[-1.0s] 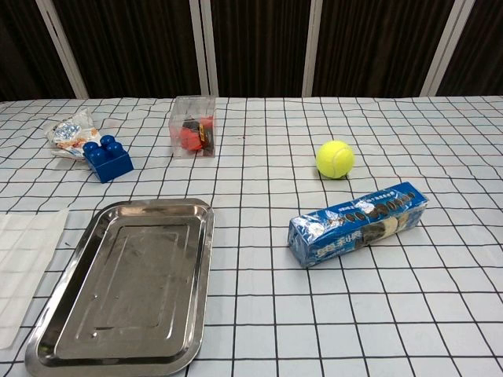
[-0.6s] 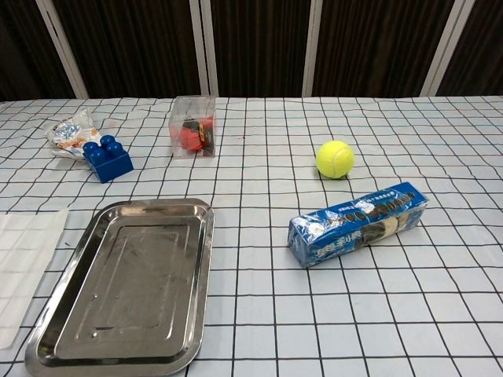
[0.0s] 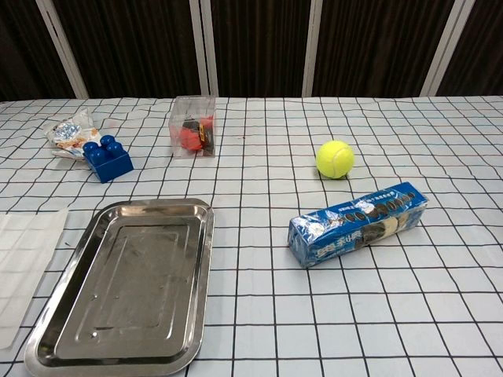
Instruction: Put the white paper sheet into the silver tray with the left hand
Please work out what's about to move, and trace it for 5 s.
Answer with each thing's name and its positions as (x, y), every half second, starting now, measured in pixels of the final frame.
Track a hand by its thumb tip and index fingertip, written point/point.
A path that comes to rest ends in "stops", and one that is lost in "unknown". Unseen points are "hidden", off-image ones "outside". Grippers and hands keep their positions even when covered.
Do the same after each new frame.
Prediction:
white paper sheet: (17, 271) (17, 271) (17, 271) (24, 263) (26, 260) (26, 249) (32, 196) (81, 234) (90, 259) (85, 223) (135, 261)
left robot hand: outside outside outside outside outside outside (0, 123)/(8, 134) (46, 205)/(54, 212) (60, 260)/(68, 267) (79, 176)/(89, 183) (101, 189)/(108, 198)

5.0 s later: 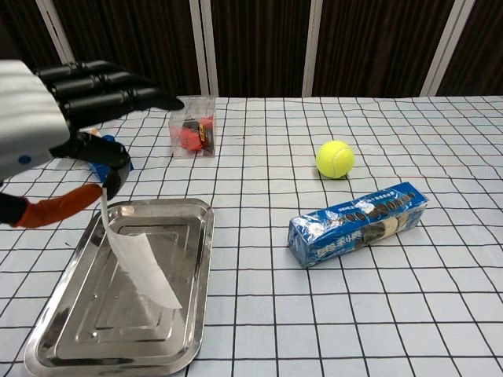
white paper sheet: (135, 261) (115, 281) (116, 284) (117, 284) (117, 284) (117, 284) (122, 284) (126, 284) (126, 284) (134, 284) (131, 284)
left robot hand: (101, 189)/(108, 198) (64, 281)/(70, 287) (45, 290)/(92, 272) (30, 289)/(119, 238) (52, 284)/(123, 250) (75, 290)/(139, 263) (89, 292)/(152, 267) (95, 289)/(157, 266) (91, 287)/(154, 264) (101, 288)/(164, 265) (93, 275)/(156, 245)

